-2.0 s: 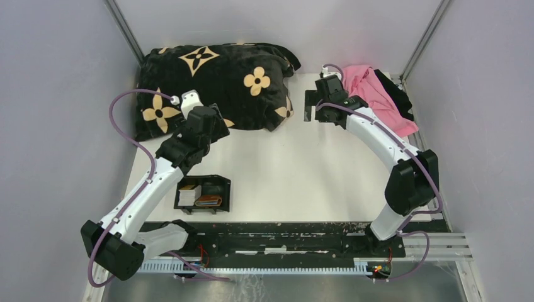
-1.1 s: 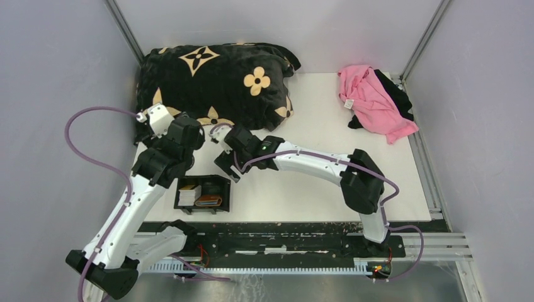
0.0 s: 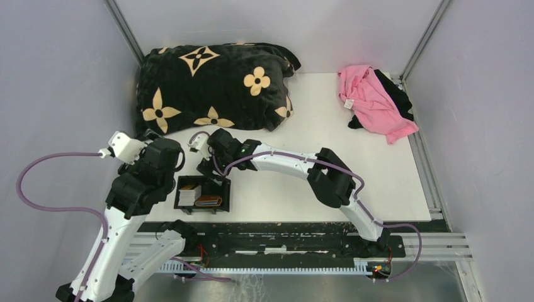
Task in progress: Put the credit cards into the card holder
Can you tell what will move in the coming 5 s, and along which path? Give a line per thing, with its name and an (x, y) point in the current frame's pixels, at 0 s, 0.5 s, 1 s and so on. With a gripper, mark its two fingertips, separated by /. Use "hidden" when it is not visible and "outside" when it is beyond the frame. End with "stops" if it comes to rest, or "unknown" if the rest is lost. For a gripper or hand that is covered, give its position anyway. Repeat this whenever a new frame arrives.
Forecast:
black plastic bin: (203, 194) (204, 190) (210, 176) (227, 160) (231, 154) (231, 154) (231, 154) (231, 154) (230, 154) stops
brown leather card holder: (209, 201) (210, 197) (213, 184) (225, 168) (231, 162) (231, 162) (231, 162) (231, 162) (233, 160) (234, 159) hidden
white-edged stack of cards: (189, 195) (191, 191) (198, 174) (215, 155) (219, 150) (219, 150) (218, 150) (217, 150) stops
robot's left gripper: (150, 164)/(165, 142) (148, 163)/(163, 141) (152, 164)/(167, 143) (161, 164)/(178, 145) (167, 163)/(186, 146) (171, 161)/(189, 144) stops
robot's right gripper: (210, 180)/(218, 165) (213, 178)/(216, 172) (224, 166)/(225, 163) (240, 152)/(243, 149) (246, 150)/(253, 142) (242, 139)/(251, 129) (238, 156)/(246, 144) (235, 170)/(242, 157) (234, 170)/(240, 156) (234, 167)/(239, 154) (235, 163)/(240, 151)

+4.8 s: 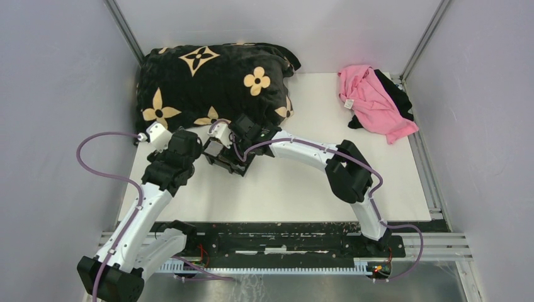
brown leather card holder: hidden hidden (231, 148) (231, 146) (231, 144) (242, 138) (265, 140) (276, 160) (279, 166) stops
robot's left gripper: (172, 161)/(190, 144) (172, 160)/(190, 144) (171, 160)/(190, 144) (171, 158)/(191, 142) (173, 157)/(192, 140) (176, 151)/(196, 137) (204, 139)/(224, 132) (242, 141)/(262, 143) (251, 150)/(270, 152) (256, 152)/(274, 155) (258, 155)/(276, 160)
robot's right gripper: (235, 165)/(240, 152) (235, 160)/(240, 148) (235, 154)/(241, 142) (234, 154)/(239, 145) (236, 150)/(237, 147) (238, 137)/(239, 135) (273, 141)/(275, 141) (279, 160)/(281, 160) (281, 166)/(284, 167) (279, 155)/(289, 156) (287, 149)/(298, 148)

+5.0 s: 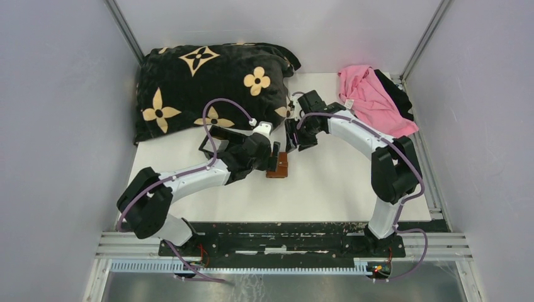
brown leather card holder: (277, 165) (277, 165) (277, 165) (278, 165) (279, 164) (282, 165) (285, 166) (287, 168) (287, 169) (292, 171) (295, 173)
robot's left gripper: (258, 156)/(276, 160) (257, 160)/(272, 164) (252, 170)/(264, 173) (253, 170)/(266, 171) (253, 170)/(266, 171) (252, 169)/(265, 170) (263, 164)/(276, 166) (269, 167)/(280, 167) (274, 170)/(274, 170) (284, 178)/(284, 178) (283, 179)/(283, 179)
robot's right gripper: (286, 151)/(298, 149) (280, 164)/(292, 161) (274, 162)/(286, 159) (274, 162)/(286, 158) (280, 160)/(284, 159) (283, 160)/(284, 159) (285, 161)/(286, 160) (285, 163)/(294, 160) (287, 165)/(296, 163) (289, 167)/(299, 165) (295, 171)/(304, 169)

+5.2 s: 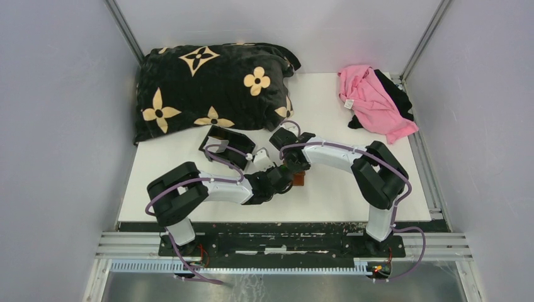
black plastic bin: (228, 147) (228, 147) (228, 147) (228, 147) (228, 147) (228, 147) (228, 147) (227, 146) (233, 142) (250, 141) (255, 143)
brown leather card holder: (295, 173) (292, 172) (282, 172) (272, 174) stops
white-edged stack of cards: (216, 145) (216, 145) (216, 145) (216, 145) (216, 145) (216, 145) (216, 145) (216, 143) (224, 136) (240, 133) (245, 133)
robot's left gripper: (284, 179)/(284, 179) (282, 179)/(282, 179) (272, 179)/(272, 179) (253, 183)/(262, 179) (240, 163)/(252, 156) (198, 177)/(205, 168) (189, 180)/(192, 171) (189, 179)/(191, 171) (190, 179)/(192, 171) (196, 175)/(199, 168) (208, 163)/(211, 157)
robot's right gripper: (296, 170)/(302, 169) (303, 167)/(304, 167) (309, 164)/(311, 164) (300, 150)/(308, 148) (276, 125)/(297, 120) (231, 121)/(242, 112) (232, 135)/(242, 125) (239, 138)/(244, 133) (250, 136)/(251, 135) (267, 136)/(269, 135) (271, 146)/(281, 139)

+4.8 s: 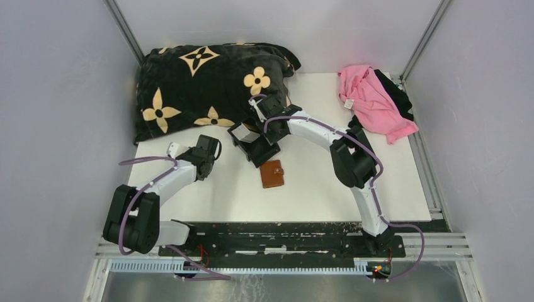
robot's left gripper: (203, 167)/(206, 160) (215, 157)/(218, 151) (222, 152)/(226, 147) (224, 151)/(228, 145) (225, 149)/(229, 143) (226, 149)/(230, 144) stops
robot's right gripper: (271, 141)/(276, 138) (267, 137)/(279, 130) (246, 120)/(256, 113) (244, 131)/(254, 125) (242, 130)/(251, 126) (242, 130)/(248, 127) (243, 130)/(248, 128) (243, 126)/(247, 124) (242, 128)/(252, 124) (242, 132)/(252, 128) (243, 129)/(247, 128)

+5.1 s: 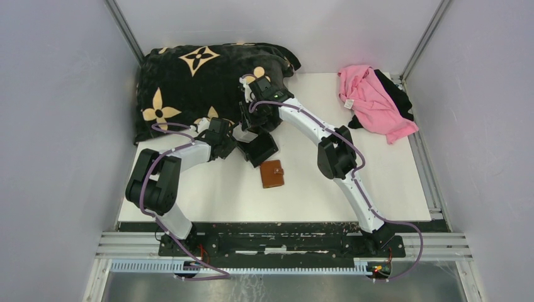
gold credit card: hidden hidden (251, 127) (253, 122) (263, 123) (272, 144) (270, 150) (269, 153) (267, 154) (264, 150) (260, 142)
robot's left gripper: (230, 149)/(234, 145) (231, 151)/(234, 147) (231, 151)/(235, 147) (226, 148)/(232, 142) (221, 137)/(238, 127) (250, 142)/(262, 141) (259, 151)/(267, 151) (263, 153)/(267, 154) (266, 153)/(266, 153) (263, 155)/(263, 155) (257, 140)/(257, 140)
robot's right gripper: (243, 129)/(246, 128) (241, 127)/(244, 126) (247, 124)/(247, 124) (255, 119)/(255, 119) (269, 116)/(269, 116) (277, 141)/(277, 141) (276, 143)/(276, 143) (274, 145)/(274, 145) (274, 147)/(274, 147) (273, 143)/(278, 145) (271, 147)/(276, 149)

